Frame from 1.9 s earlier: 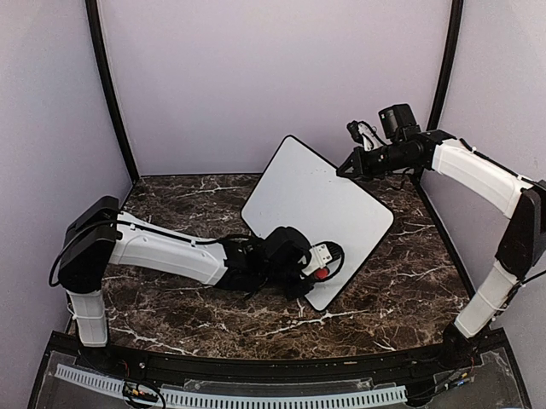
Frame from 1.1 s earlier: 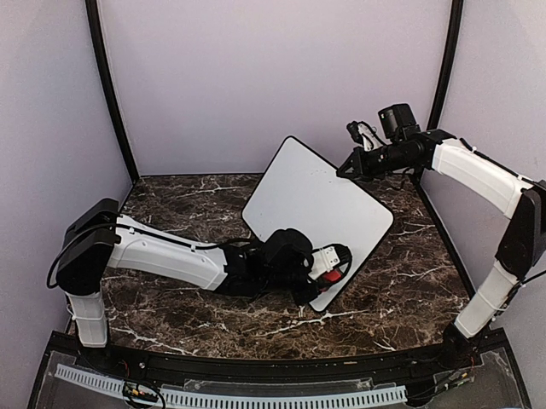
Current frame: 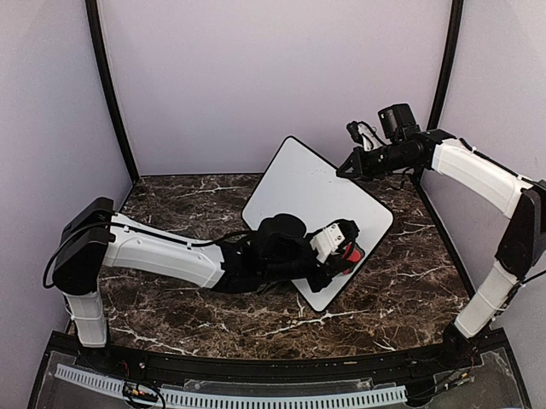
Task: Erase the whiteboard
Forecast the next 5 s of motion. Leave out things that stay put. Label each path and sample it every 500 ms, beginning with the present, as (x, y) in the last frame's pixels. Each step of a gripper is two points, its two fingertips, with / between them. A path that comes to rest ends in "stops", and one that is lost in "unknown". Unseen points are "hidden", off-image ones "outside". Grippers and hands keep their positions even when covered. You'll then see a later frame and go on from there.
red eraser: (349, 257) (347, 268) (349, 263) (353, 251) (348, 225) (280, 197) (238, 202) hidden hidden hidden hidden
robot's left gripper: (348, 255)/(352, 262) (348, 260)/(352, 268) (331, 276)/(335, 283) (352, 242)/(357, 249) (347, 222)/(353, 228) (275, 193)/(282, 197) (231, 201)/(238, 202) (215, 218)/(222, 219) (198, 220)/(212, 221) (188, 223)/(203, 222) (187, 224)/(203, 223)

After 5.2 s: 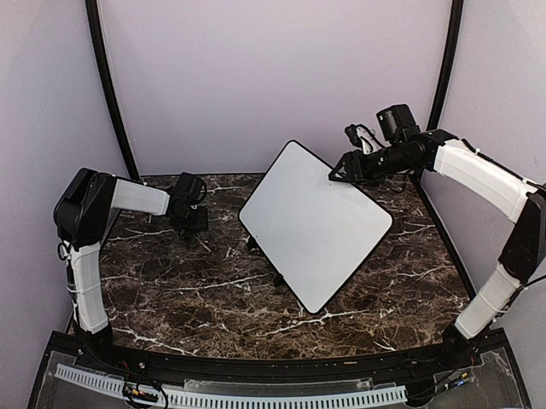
black-framed whiteboard: (313, 224) (313, 224) (313, 224) (313, 224) (313, 224) (313, 224) (312, 221) (310, 209) (308, 198) (322, 192) (322, 192)
robot's left gripper: (186, 223)/(204, 223) (172, 212)/(201, 210) (218, 199)/(244, 213) (238, 221)/(252, 240) (242, 229)/(252, 243) (250, 236)/(255, 244) (253, 240)/(254, 242) (252, 239)/(254, 241) (262, 242)/(265, 242) (282, 238)/(291, 239) (259, 233)/(290, 237)
robot's right gripper: (330, 177)/(345, 179) (330, 177)/(345, 179) (333, 166)/(356, 168) (345, 151)/(371, 153) (350, 155)/(376, 158) (351, 154)/(378, 157) (353, 154)/(379, 157) (359, 150)/(387, 154) (369, 144)/(399, 150) (378, 141)/(408, 149) (394, 155)/(427, 164)

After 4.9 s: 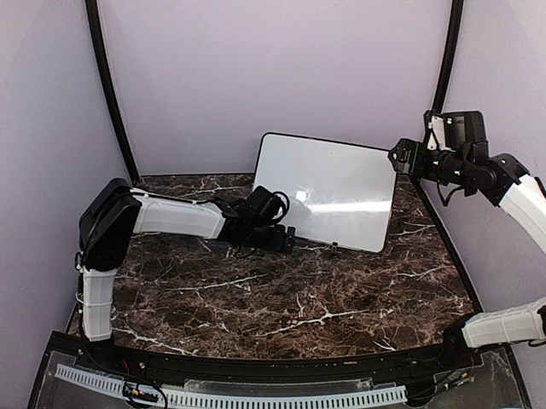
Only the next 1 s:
robot's left gripper: (263, 238)/(294, 242) (191, 192)/(224, 191) (153, 206)/(184, 205)
robot's right gripper: (391, 153)/(423, 162) (413, 180)/(446, 190) (422, 208)/(455, 217)

